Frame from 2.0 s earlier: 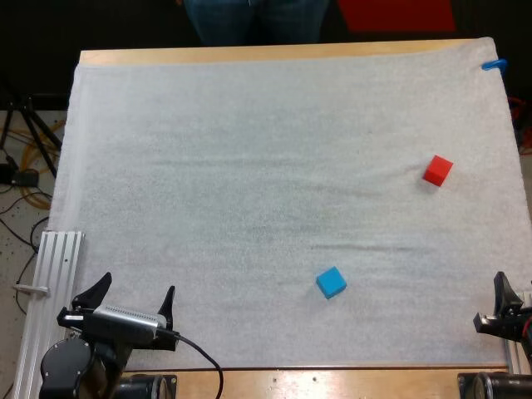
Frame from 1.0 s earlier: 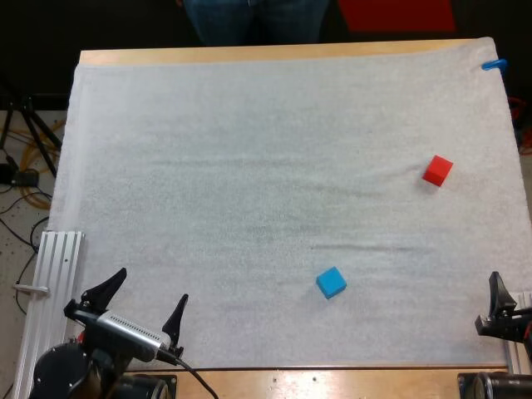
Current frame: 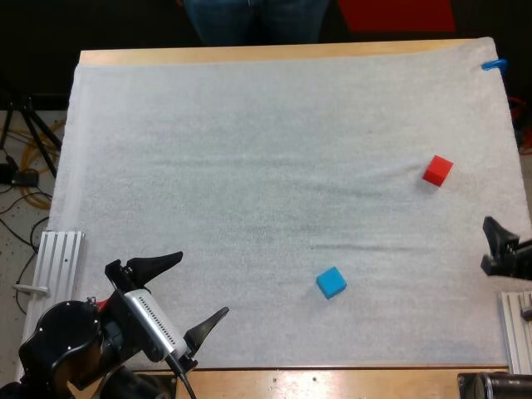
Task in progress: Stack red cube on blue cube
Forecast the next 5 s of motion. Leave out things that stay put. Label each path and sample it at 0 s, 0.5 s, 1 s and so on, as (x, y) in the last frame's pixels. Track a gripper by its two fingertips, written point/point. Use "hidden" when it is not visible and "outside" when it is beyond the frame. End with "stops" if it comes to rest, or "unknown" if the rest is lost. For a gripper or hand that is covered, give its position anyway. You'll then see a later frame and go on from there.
robot's right gripper: (520, 236)/(518, 197) (513, 171)/(507, 127) (476, 156)/(467, 114) (457, 172)/(447, 134) (450, 179)/(442, 144) (448, 181)/(439, 146) (444, 179)/(440, 156) (449, 156)/(444, 131) (453, 148)/(441, 122) (410, 189)/(395, 162) (366, 253)/(346, 229)

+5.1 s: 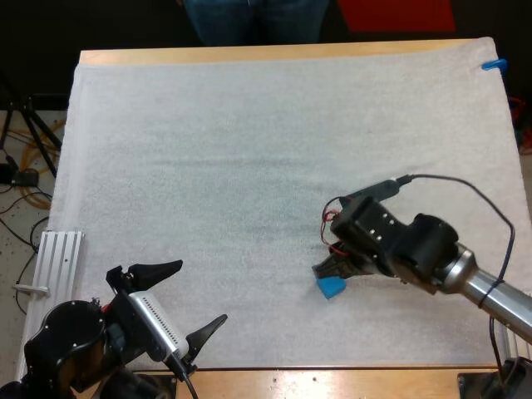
robot's left gripper: (194, 312)/(200, 271) (194, 312)/(200, 271) (194, 312)/(200, 271) (195, 312)/(201, 272) (195, 312)/(201, 272) (195, 310)/(201, 270) (197, 268)/(202, 224) (143, 213)/(129, 163) (143, 219)/(129, 169) (132, 264)/(115, 225) (129, 342)/(113, 320)
robot's right gripper: (361, 258)/(342, 235) (351, 274)/(334, 252) (345, 279)/(327, 258) (343, 279)/(324, 258) (342, 282)/(322, 258) (347, 250)/(325, 227) (396, 201)/(377, 174) (501, 161)/(496, 127) outside outside outside

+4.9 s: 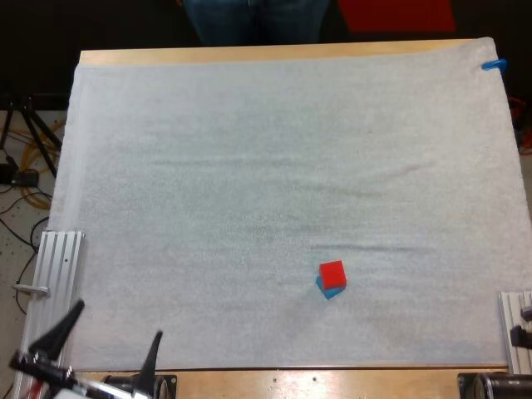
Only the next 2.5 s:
robot's left gripper: (125, 332)/(107, 312) (135, 355)/(122, 324) (150, 300)/(133, 268) (151, 299)/(131, 263) stops
robot's right gripper: outside outside (520, 289)/(522, 267) (514, 291)/(515, 268) stops

